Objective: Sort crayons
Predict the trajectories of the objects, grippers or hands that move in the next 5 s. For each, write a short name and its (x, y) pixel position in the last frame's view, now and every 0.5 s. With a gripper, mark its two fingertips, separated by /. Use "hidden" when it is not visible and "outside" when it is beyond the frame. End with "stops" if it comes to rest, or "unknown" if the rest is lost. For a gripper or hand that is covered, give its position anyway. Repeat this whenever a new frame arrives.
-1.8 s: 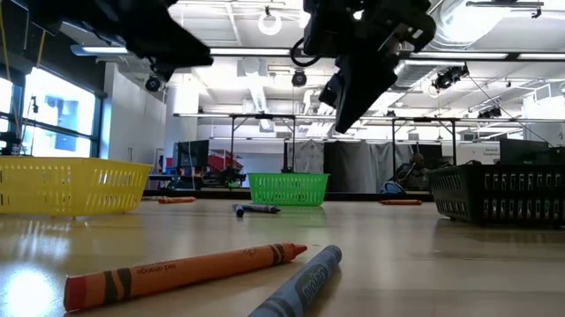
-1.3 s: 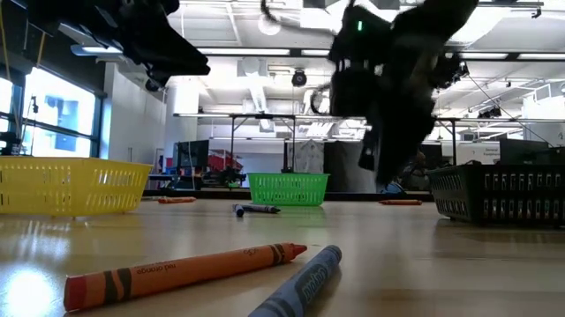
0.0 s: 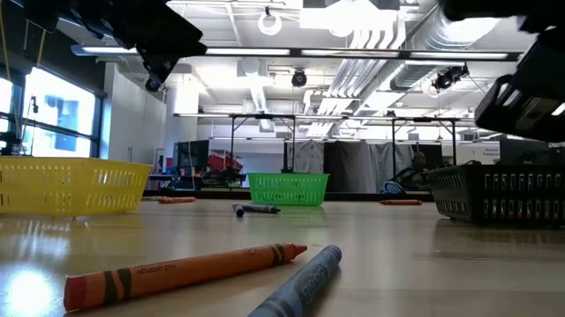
dark blue crayon: hidden hidden hidden hidden hidden hidden hidden (476, 106) (375, 57) (318, 53) (289, 45)
robot's left gripper: (204, 47)/(200, 36) outside outside outside outside outside outside outside outside outside (199, 7)/outside
robot's right gripper: outside outside outside outside outside outside outside (463, 100)/(463, 100) (366, 50)/(366, 50) (299, 55)/(299, 55) (285, 34)/(285, 34)

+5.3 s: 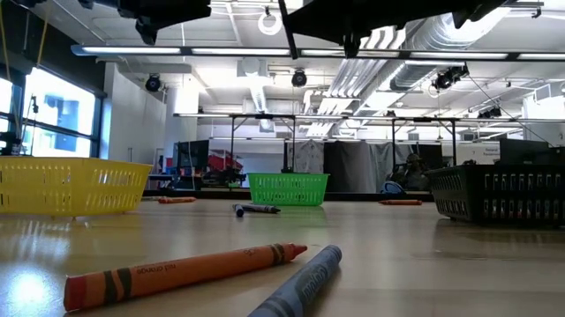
dark blue crayon: (288, 26) (288, 26) (286, 9) (279, 6) (276, 5) (276, 5) (277, 5) (277, 6) (277, 6) (277, 8) (273, 8)
robot's left gripper: (212, 10)/(212, 2) (224, 18)/(223, 6) (230, 11)/outside (243, 8)/outside outside outside outside outside outside outside outside
robot's right gripper: (286, 24)/(286, 24) (285, 24)/(285, 24) (284, 4)/(284, 4) (275, 0)/(275, 0) outside outside outside (277, 2)/(277, 2) outside (276, 4)/(276, 4) (276, 6)/(276, 6)

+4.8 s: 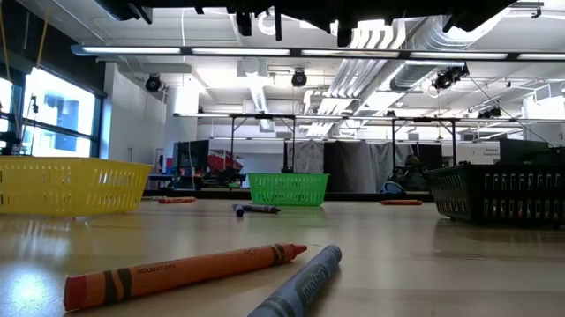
dark blue crayon: (277, 9) (268, 8) (185, 51) (83, 104) hidden hidden hidden hidden hidden hidden hidden
robot's left gripper: outside outside (231, 41)/(231, 41) (137, 118)/(137, 118) (126, 142)/(128, 140) (184, 85)/(184, 77) (213, 28)/(210, 20) (186, 47)/(185, 44) (156, 55)/(157, 54) stops
robot's right gripper: (276, 5)/(276, 5) (278, 10)/(280, 15) (295, 42)/(301, 51) (302, 63)/(308, 72) (304, 67)/(309, 76) (305, 101)/(313, 111) (272, 134)/(283, 140) (241, 162)/(255, 165) (258, 191)/(273, 192) stops

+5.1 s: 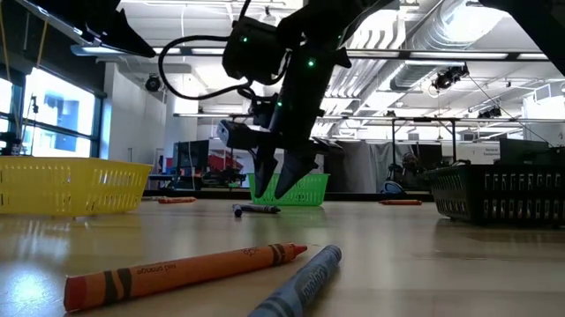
dark blue crayon: (259, 208) (259, 208) (261, 208) (264, 208) (265, 208) (261, 208) (262, 208) (264, 208) (267, 208) (254, 173) (177, 108)
robot's left gripper: (153, 54)/(155, 54) (153, 54)/(155, 54) (153, 54)/(155, 54) (153, 54)/(155, 54) (153, 54)/(155, 54) (153, 54)/(155, 55) (153, 55)/(155, 55) (153, 55)/(155, 55) (152, 56)/(154, 56) (151, 57)/(153, 57) (140, 56)/(144, 58)
robot's right gripper: (259, 195)/(275, 197) (256, 204)/(272, 205) (257, 206)/(272, 206) (267, 206)/(267, 206) (266, 207)/(266, 207) (266, 217)/(267, 217) (262, 220)/(271, 220) (266, 220)/(271, 220) (265, 213)/(266, 212) (260, 182)/(260, 182) (169, 98)/(170, 98)

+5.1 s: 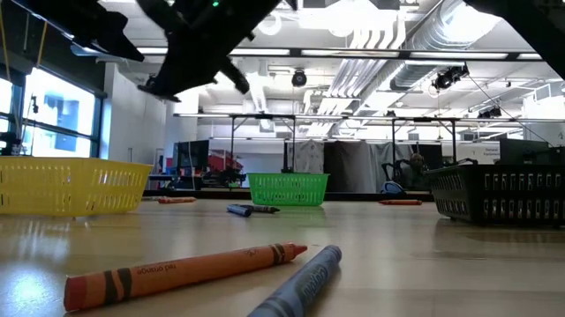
dark blue crayon: (159, 93) (120, 124) hidden hidden hidden hidden hidden hidden hidden hidden hidden
blue crayon: (238, 210) (238, 210) (238, 210) (238, 210) (238, 211) (235, 211) (233, 211) (230, 211) (228, 211) (218, 197) (166, 158)
robot's right gripper: (157, 95)/(157, 95) (103, 119)/(103, 119) (91, 126)/(106, 136) (188, 155)/(201, 159) (226, 187)/(241, 189) (229, 214)/(244, 214) (231, 224)/(246, 225) (231, 225)/(242, 225) (231, 224)/(232, 224) (223, 203)/(223, 203) (163, 158)/(164, 158)

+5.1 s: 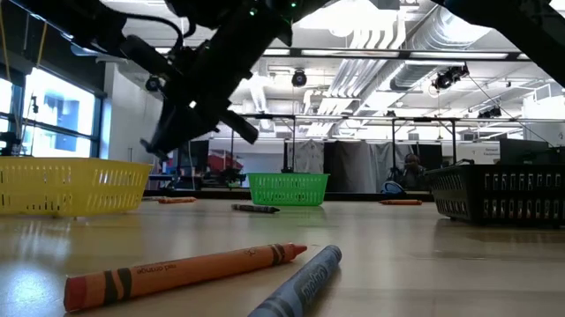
blue crayon: (154, 150) (109, 121) hidden hidden hidden hidden hidden hidden hidden hidden hidden
robot's left gripper: (139, 57)/(143, 58) (139, 57)/(143, 58) (139, 57)/(143, 58) (139, 57)/(143, 58) (139, 57)/(143, 58) (141, 59)/(144, 60) (164, 52)/(167, 52) (236, 110)/(236, 108) (243, 173)/(240, 176) (255, 190)/(251, 193) (250, 217)/(245, 221)
robot's right gripper: (155, 151)/(156, 151) (109, 119)/(110, 120) (83, 110)/(100, 123) (228, 148)/(241, 152) (247, 186)/(260, 186) (245, 190)/(258, 190) (321, 142)/(329, 139) (353, 37)/(362, 41) (418, 50)/(423, 53) (453, 85)/(454, 84) (465, 96)/(465, 93)

